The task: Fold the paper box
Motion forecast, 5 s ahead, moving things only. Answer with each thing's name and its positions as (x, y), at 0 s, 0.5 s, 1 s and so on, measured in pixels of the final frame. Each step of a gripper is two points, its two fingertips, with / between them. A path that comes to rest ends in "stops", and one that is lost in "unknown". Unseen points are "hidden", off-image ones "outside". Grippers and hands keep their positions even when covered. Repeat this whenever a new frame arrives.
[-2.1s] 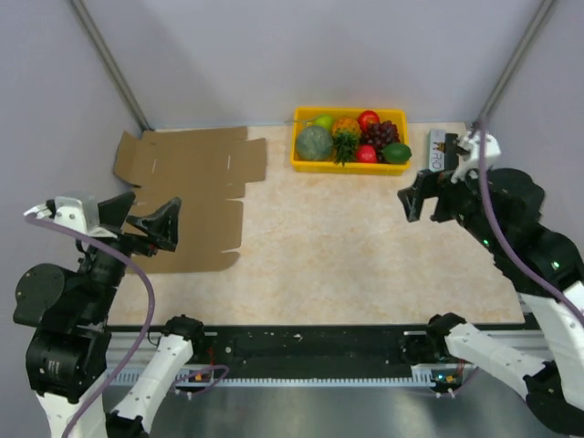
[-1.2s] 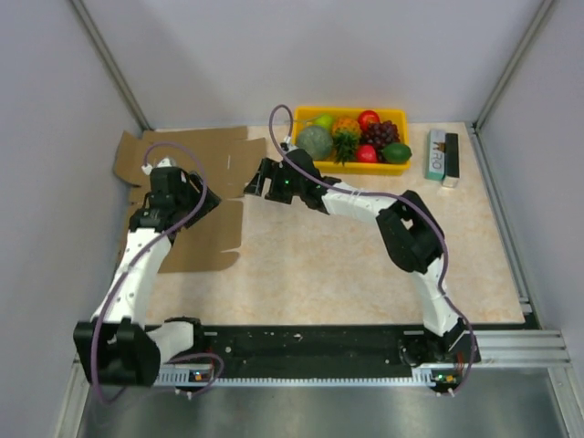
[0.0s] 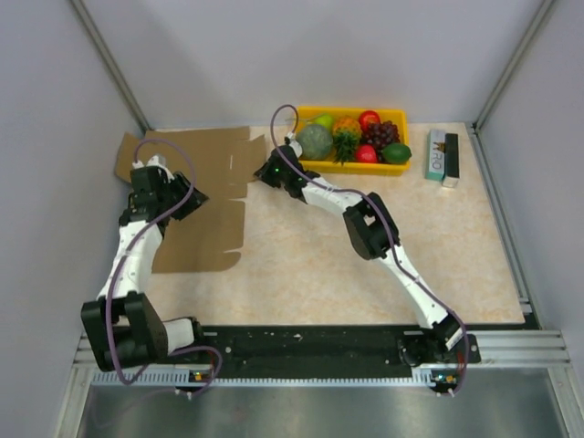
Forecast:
brown cardboard box blank: (189, 194) (237, 223) (282, 241) (312, 253) (331, 249) (323, 216) (323, 213) (324, 220) (327, 222) (349, 224) (347, 223)
robot's left gripper: (198, 204)/(207, 198) (205, 200)/(219, 195) (210, 149)/(226, 153) (254, 156)/(260, 163) (267, 178)/(267, 178) (268, 144)/(268, 144) (275, 159)/(275, 159) (275, 161)/(275, 161) (270, 158)/(273, 163) (208, 170)/(236, 184) (211, 186)/(233, 194)
robot's right gripper: (254, 175)/(255, 176) (276, 168)/(276, 168) (328, 182)/(328, 182) (356, 186)/(356, 186) (362, 186)/(371, 180) (371, 146)/(405, 123) (322, 114)/(345, 73) (303, 135)/(311, 111) (305, 138)/(305, 137) (351, 132)/(351, 132) (366, 130)/(366, 130)

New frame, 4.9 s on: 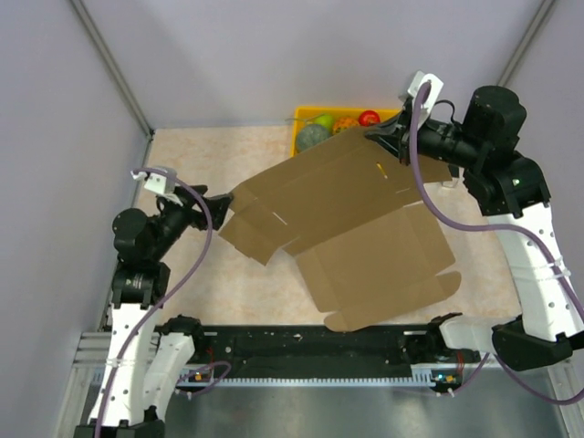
brown cardboard box blank: (349, 224) (338, 221) (328, 220) (318, 224) (308, 228) (300, 226) (303, 222) (308, 226) (307, 229) (310, 232) (315, 233)
robot's left gripper: (207, 185)/(231, 193) (239, 193)/(240, 195) (237, 181)/(237, 181) (237, 159)/(237, 159) (242, 168)/(242, 168) (237, 158)/(238, 161) (208, 125)/(223, 136) (242, 131)/(246, 137) (267, 155)/(270, 169) (277, 162)/(277, 164) (250, 130)/(261, 152)
robot's right gripper: (365, 131)/(365, 131) (366, 132)/(367, 130) (354, 134)/(382, 90) (290, 160)/(301, 115) (277, 162)/(280, 135) (282, 160)/(282, 157) (301, 159)/(301, 159) (309, 166)/(309, 166) (304, 168)/(304, 168) (305, 169)/(305, 169) (309, 163)/(309, 162)

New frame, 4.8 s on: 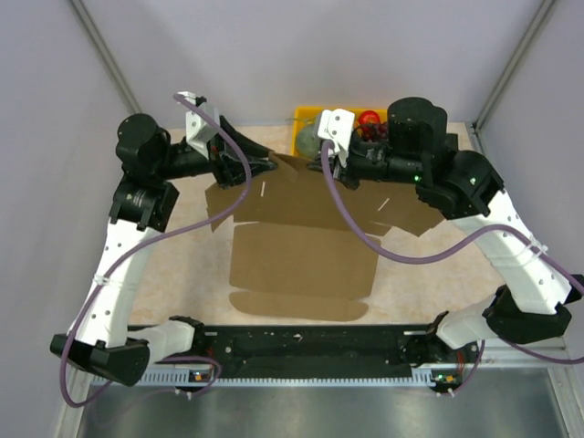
brown cardboard box blank: (310, 234) (323, 231) (333, 229) (328, 229) (325, 231) (325, 229) (320, 228) (309, 226) (305, 224) stops
robot's left gripper: (273, 150)/(275, 163) (177, 154)/(199, 158) (209, 210)/(226, 210) (223, 200)/(239, 206) (229, 163)/(247, 175) (247, 161)/(247, 161) (246, 162)/(246, 162) (239, 153)/(244, 160) (179, 153)/(189, 149) (239, 182)/(243, 182) (240, 184)/(242, 187)
robot's right gripper: (306, 164)/(306, 164) (317, 164)/(317, 164) (337, 154)/(337, 154) (334, 155)/(334, 155) (332, 160)/(332, 160) (335, 159)/(335, 157) (342, 170)/(348, 159) (345, 167)/(345, 167) (345, 167)/(345, 166) (346, 166)/(346, 166) (350, 162)/(350, 162)

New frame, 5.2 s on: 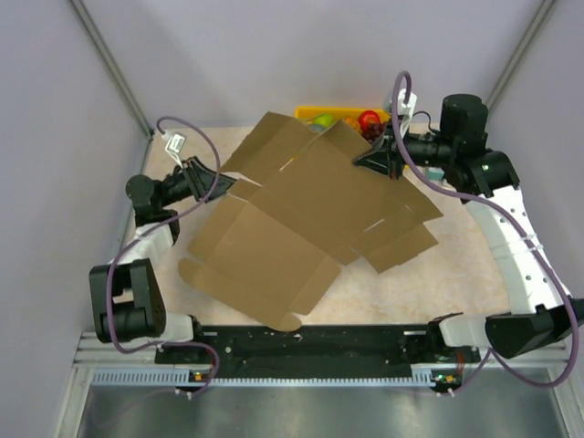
brown cardboard box blank: (301, 220) (302, 220) (303, 219) (305, 220) (302, 223) (306, 244) stops
robot's left gripper: (239, 180)/(240, 182) (248, 187)/(246, 188) (256, 184)/(260, 191) (250, 191)/(256, 194) (242, 192)/(254, 195) (213, 193)/(232, 191) (236, 191)/(252, 193) (248, 211)/(264, 211) (259, 210)/(275, 208) (265, 205)/(285, 204) (260, 206)/(281, 203)
robot's right gripper: (353, 160)/(353, 160) (356, 156)/(356, 155) (354, 158)/(354, 158) (351, 162)/(351, 162) (344, 169)/(344, 169) (337, 187)/(337, 186) (329, 189)/(329, 189) (323, 191)/(324, 191) (321, 191)/(321, 190) (323, 186)/(323, 186) (323, 185)/(323, 185)

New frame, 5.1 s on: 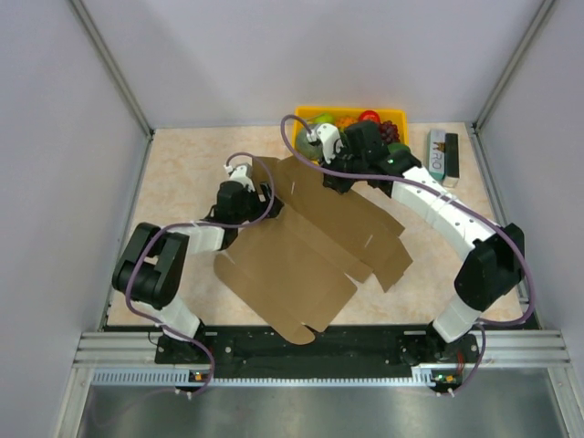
brown cardboard box blank: (308, 245) (309, 247) (310, 254) (310, 258) (308, 261) (309, 263) (312, 267) (314, 269) (311, 270) (310, 272) (315, 271)
robot's left gripper: (263, 206)/(282, 203) (271, 211)/(280, 210) (272, 207)/(277, 207) (260, 211)/(277, 208) (271, 221)/(286, 219) (280, 214)/(284, 214) (282, 219)/(282, 219) (279, 220)/(279, 220) (280, 221)/(281, 221) (274, 232)/(280, 232) (252, 201)/(268, 202)
robot's right gripper: (323, 185)/(323, 185) (323, 185)/(323, 185) (328, 193)/(330, 191) (335, 197)/(338, 194) (338, 200)/(338, 200) (333, 202)/(333, 202) (329, 207)/(332, 203) (340, 209)/(342, 207) (338, 206)/(338, 206) (338, 208)/(338, 208) (331, 203)/(331, 203)

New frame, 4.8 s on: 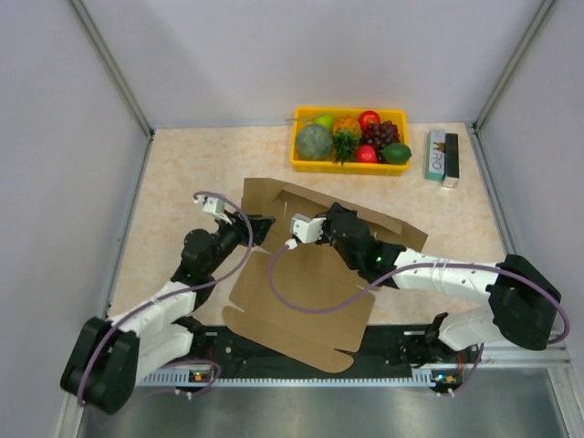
brown cardboard box blank: (315, 272) (315, 269) (314, 267) (302, 262) (292, 257) (292, 257) (292, 258) (299, 260) (330, 260) (351, 239) (350, 242)
robot's left gripper: (262, 215)/(273, 217) (254, 201)/(270, 204) (267, 202)/(270, 203) (258, 195)/(258, 195) (254, 197)/(254, 197) (251, 197)/(251, 197) (251, 199)/(251, 199) (247, 202)/(256, 202) (229, 227)/(246, 225) (246, 249)/(254, 247) (256, 239)/(270, 238)
robot's right gripper: (334, 203)/(334, 203) (325, 202)/(325, 202) (321, 200)/(322, 196) (328, 198)/(364, 179) (305, 216)/(317, 241) (290, 194)/(292, 219) (291, 190)/(292, 202) (297, 193)/(297, 193) (328, 197)/(328, 197) (340, 187)/(340, 187) (346, 194)/(346, 195)

